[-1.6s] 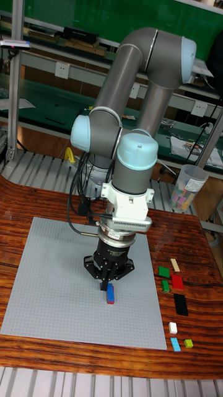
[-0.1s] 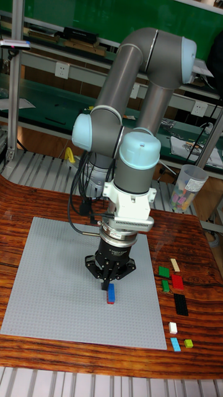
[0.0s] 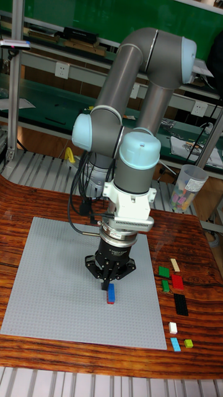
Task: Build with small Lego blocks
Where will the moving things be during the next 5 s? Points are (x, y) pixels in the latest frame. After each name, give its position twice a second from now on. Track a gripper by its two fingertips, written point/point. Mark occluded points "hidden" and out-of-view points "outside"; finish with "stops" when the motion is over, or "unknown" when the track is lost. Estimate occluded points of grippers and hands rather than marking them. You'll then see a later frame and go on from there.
black two-finger gripper: (103, 289)/(106, 289) (102, 289)/(104, 289) (101, 289)/(103, 290) (100, 290)/(102, 290) (99, 290)/(102, 291) (101, 292)/(103, 292) (102, 293)/(105, 294) (104, 294)/(106, 295) (104, 293)/(107, 293) (104, 292)/(107, 292) (104, 291)/(107, 291)

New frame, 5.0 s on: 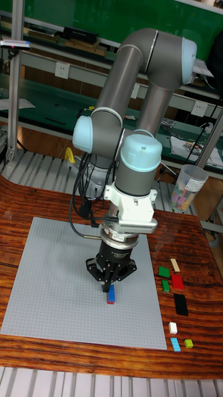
black two-finger gripper: (104, 291)/(107, 291) (104, 291)/(107, 291) (104, 290)/(107, 291) (104, 290)/(107, 290) (104, 289)/(106, 289) (105, 289)/(107, 289) (105, 289)/(107, 289) (106, 287)/(108, 287) (108, 283)/(110, 283) (111, 283)/(113, 283) (115, 286)/(117, 286)

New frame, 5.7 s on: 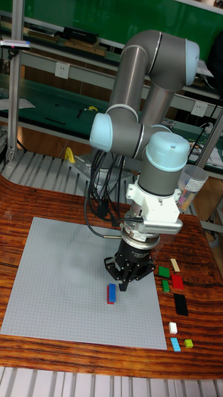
black two-finger gripper: (121, 290)/(124, 290) (119, 289)/(121, 289) (117, 288)/(120, 288) (117, 287)/(120, 287) (120, 291)/(123, 291) (119, 291)/(122, 292) (118, 292)/(121, 292) stops

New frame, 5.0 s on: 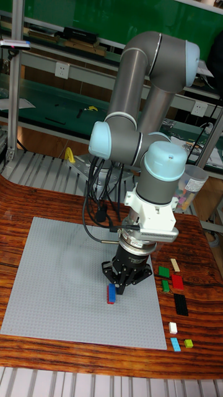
black two-finger gripper: (118, 293)/(121, 294) (117, 294)/(119, 294) (117, 293)/(120, 293) (116, 289)/(118, 289) (115, 289)/(117, 289) (114, 293)/(116, 293) (113, 297)/(115, 297) (113, 290)/(115, 290) (112, 285)/(114, 286) (109, 282)/(112, 282) (107, 280)/(109, 280)

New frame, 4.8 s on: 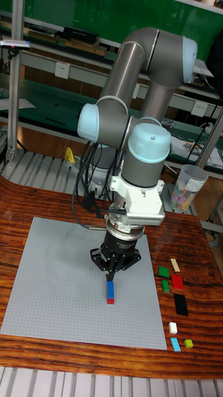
black two-finger gripper: (108, 280)/(110, 280) (106, 279)/(108, 280) (104, 278)/(106, 278) (104, 276)/(106, 276) (103, 273)/(106, 274) (103, 271)/(106, 272) (103, 274)/(106, 274) (104, 277)/(106, 277) (104, 278)/(106, 279) (104, 279)/(106, 279) (104, 281)/(107, 281)

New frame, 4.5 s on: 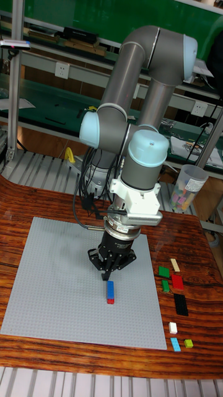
black two-finger gripper: (104, 279)/(106, 279) (104, 281)/(107, 281) (105, 283)/(107, 283) (104, 285)/(106, 285) (103, 287)/(106, 287) (105, 288)/(107, 289) (106, 285)/(109, 285) (107, 278)/(110, 278) (107, 273)/(110, 273) (106, 271)/(108, 272) (113, 277)/(116, 278)

